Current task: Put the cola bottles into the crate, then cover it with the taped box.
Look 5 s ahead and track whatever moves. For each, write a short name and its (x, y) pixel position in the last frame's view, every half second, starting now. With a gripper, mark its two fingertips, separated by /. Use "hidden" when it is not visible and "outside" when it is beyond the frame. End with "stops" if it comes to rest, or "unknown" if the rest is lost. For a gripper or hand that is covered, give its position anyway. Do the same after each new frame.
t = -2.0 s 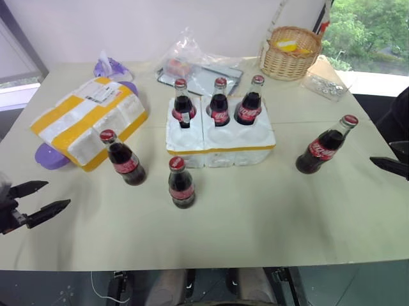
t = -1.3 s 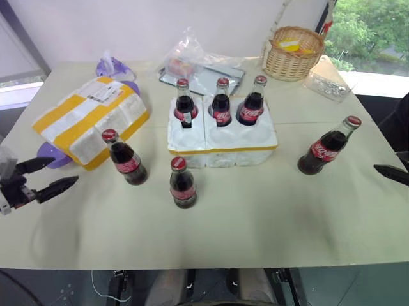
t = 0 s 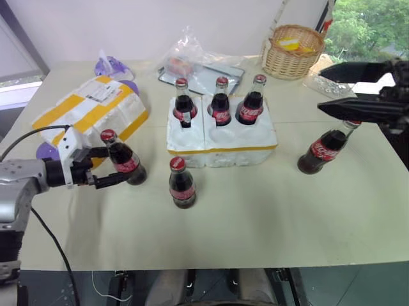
glass cola bottle: (125, 159) (125, 159) (124, 157) (118, 133) (167, 97) (177, 108) (185, 124) stops
left gripper: (121, 150)/(132, 175) (128, 154)/(141, 177) (131, 155)/(143, 169) (130, 132)/(142, 147) (175, 96)/(185, 119) (185, 105)/(193, 128) (194, 119)/(199, 144) (168, 91)/(173, 115) (149, 141)/(146, 172) (148, 153)/(144, 187) (147, 151)/(145, 185)
right gripper: (318, 73)/(316, 106) (310, 65)/(309, 100) (298, 100)/(300, 138) (299, 109)/(300, 146) (295, 117)/(291, 150) (294, 114)/(289, 147) (295, 108)/(288, 141) (261, 96)/(256, 129) (218, 148)/(221, 183) (194, 167)/(196, 202) (182, 169)/(180, 202)

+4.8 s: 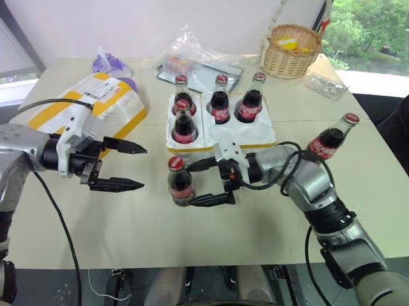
glass cola bottle: (182, 184) (180, 182) (198, 142) (216, 102) (219, 100) (217, 108) (217, 116) (219, 124) (224, 123) stops
left gripper: (147, 152)/(144, 185) (148, 151)/(145, 185) (151, 142)/(149, 175) (154, 133)/(153, 166) (157, 131)/(156, 164) (158, 128)/(158, 161) (158, 127)/(159, 159) (159, 128)/(159, 160) (163, 129)/(162, 161) (173, 128)/(170, 160) (179, 131)/(175, 164)
right gripper: (185, 169)/(187, 203) (177, 169)/(171, 202) (188, 132)/(181, 158) (200, 95)/(192, 114) (208, 92)/(198, 107) (208, 104)/(197, 121) (209, 110)/(196, 130) (211, 112)/(197, 132) (229, 112)/(215, 133) (267, 114)/(249, 134) (323, 154)/(293, 165)

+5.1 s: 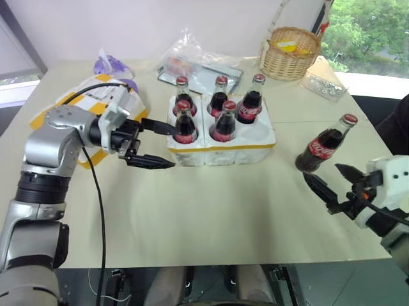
glass cola bottle: (325, 147) (325, 147) (325, 147) (333, 127) (294, 103) (258, 113) (258, 121) stops
left gripper: (180, 132)/(176, 165) (181, 135)/(176, 170) (179, 135)/(174, 171) (177, 135)/(173, 170) (174, 134)/(171, 167) (169, 132)/(167, 165) (160, 128)/(162, 161) (54, 115)/(102, 147) (47, 141)/(85, 165) (43, 151)/(71, 170) (51, 147)/(65, 159)
right gripper: (335, 164)/(303, 173) (345, 150)/(314, 156) (336, 138)/(309, 143) (338, 115)/(313, 119) (294, 94)/(268, 99) (257, 106)/(235, 122) (263, 107)/(242, 129) (319, 93)/(302, 113) (316, 102)/(303, 125) (312, 109)/(302, 137) (304, 113)/(297, 146)

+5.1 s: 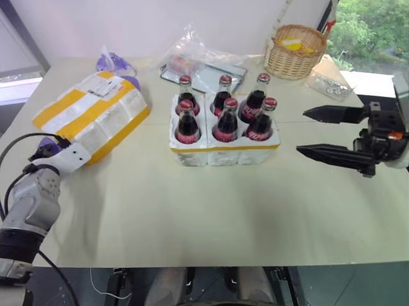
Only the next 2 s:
white foam box with yellow tape: (91, 118) (93, 104) (170, 9) (227, 68) (232, 103)
left gripper: (52, 147)/(64, 157) (46, 125)/(59, 136) (86, 35)/(99, 54) (128, 62)/(135, 78) (152, 91)/(148, 121)
right gripper: (302, 113)/(296, 148) (307, 113)/(298, 143) (324, 105)/(307, 131) (326, 106)/(307, 129) (325, 106)/(305, 127)

